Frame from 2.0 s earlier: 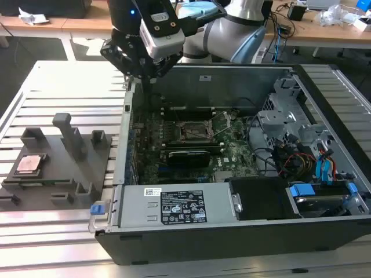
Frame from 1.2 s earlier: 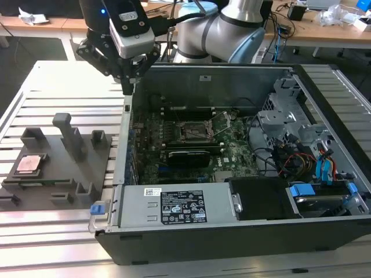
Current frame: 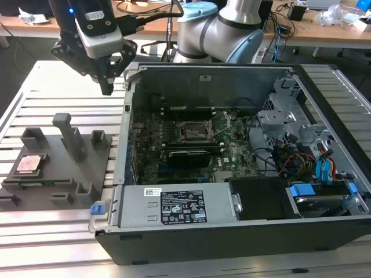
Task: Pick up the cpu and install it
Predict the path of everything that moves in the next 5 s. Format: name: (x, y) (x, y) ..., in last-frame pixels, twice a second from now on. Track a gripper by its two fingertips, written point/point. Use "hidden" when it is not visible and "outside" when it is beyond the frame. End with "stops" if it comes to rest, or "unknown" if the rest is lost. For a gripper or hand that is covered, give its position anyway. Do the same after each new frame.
gripper: (110, 94)/(110, 94) (104, 94)/(103, 94) (97, 94)/(97, 94) (89, 94)/(89, 94) (78, 94)/(78, 94) (68, 94)/(68, 94) (57, 94)/(57, 94) (50, 94)/(50, 94) (42, 94)/(42, 94) (35, 94)/(35, 94) (27, 94)/(27, 94)

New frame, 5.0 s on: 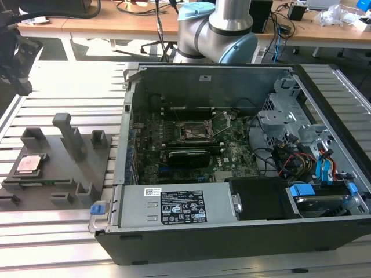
gripper: (27, 94)/(27, 94) (20, 95)/(20, 95) (13, 95)/(13, 95) (6, 95)/(6, 95) outside outside outside outside outside outside outside

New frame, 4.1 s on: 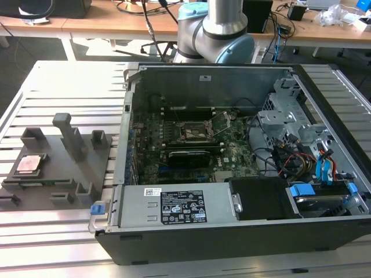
gripper: outside outside outside outside outside outside outside outside (0, 102)/outside stops

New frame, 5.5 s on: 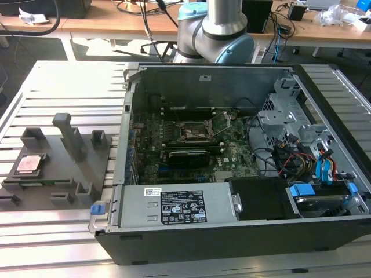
gripper: (3, 106)/outside (4, 108)/outside (5, 109)/outside (6, 110)/outside (7, 111)/outside (8, 113)/outside (10, 115)/outside (11, 116)/outside (12, 118)/outside stops

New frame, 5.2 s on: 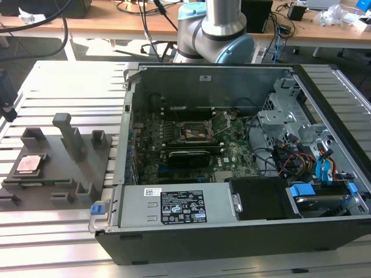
gripper: (13, 120)/outside (14, 121)/outside (15, 122)/outside (15, 123)/outside (16, 124)/outside (16, 125)/outside (17, 125)/outside (18, 127)/outside (19, 128)/outside stops

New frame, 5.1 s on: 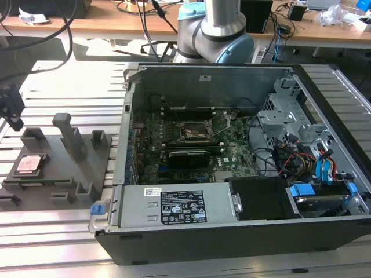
gripper: (20, 130)/outside (21, 130)/outside (21, 131)/outside (22, 132)/outside (22, 133)/outside (23, 134)/outside (24, 135)/outside (24, 135)/outside (25, 136)/outside (26, 137)/outside (26, 139)/outside

